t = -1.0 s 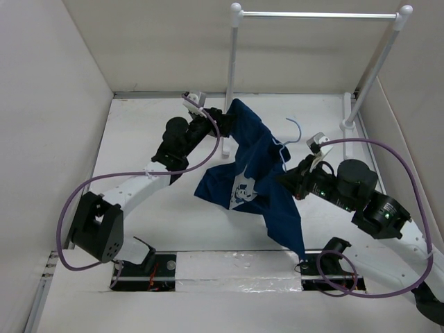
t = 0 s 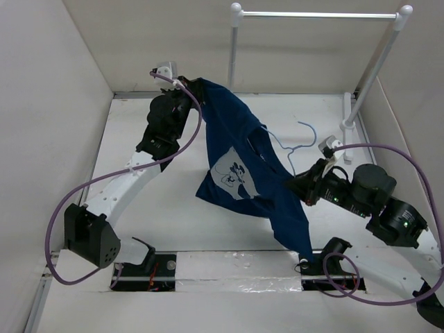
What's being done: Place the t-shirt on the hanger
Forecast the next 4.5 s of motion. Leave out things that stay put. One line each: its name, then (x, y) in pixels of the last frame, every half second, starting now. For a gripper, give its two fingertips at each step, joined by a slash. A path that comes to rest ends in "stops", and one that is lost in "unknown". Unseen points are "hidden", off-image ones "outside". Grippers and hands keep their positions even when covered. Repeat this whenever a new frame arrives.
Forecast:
dark blue printed t-shirt: (248, 166) (265, 153) (282, 139) (308, 120) (321, 113) (322, 111) stops
light blue wire hanger: (273, 155) (296, 123) (319, 90) (351, 59) (365, 50) (367, 51) (369, 50) (371, 50) (370, 53) (370, 54)
robot's left gripper: (199, 79)/(199, 79) (205, 94)/(213, 94) (225, 136)/(225, 136) (239, 180)/(240, 181) (237, 184)/(239, 186) (236, 184)/(239, 186) (237, 184)/(240, 186) (238, 184)/(241, 186) (236, 182)/(240, 185) (228, 178)/(243, 184)
robot's right gripper: (281, 180)/(282, 179) (301, 160)/(301, 160) (325, 102)/(326, 102) (346, 82)/(347, 83) (355, 60)/(355, 60) (358, 65)/(359, 66) (355, 65)/(356, 65) (360, 66)/(361, 66) (345, 55)/(369, 64) (342, 92)/(367, 98)

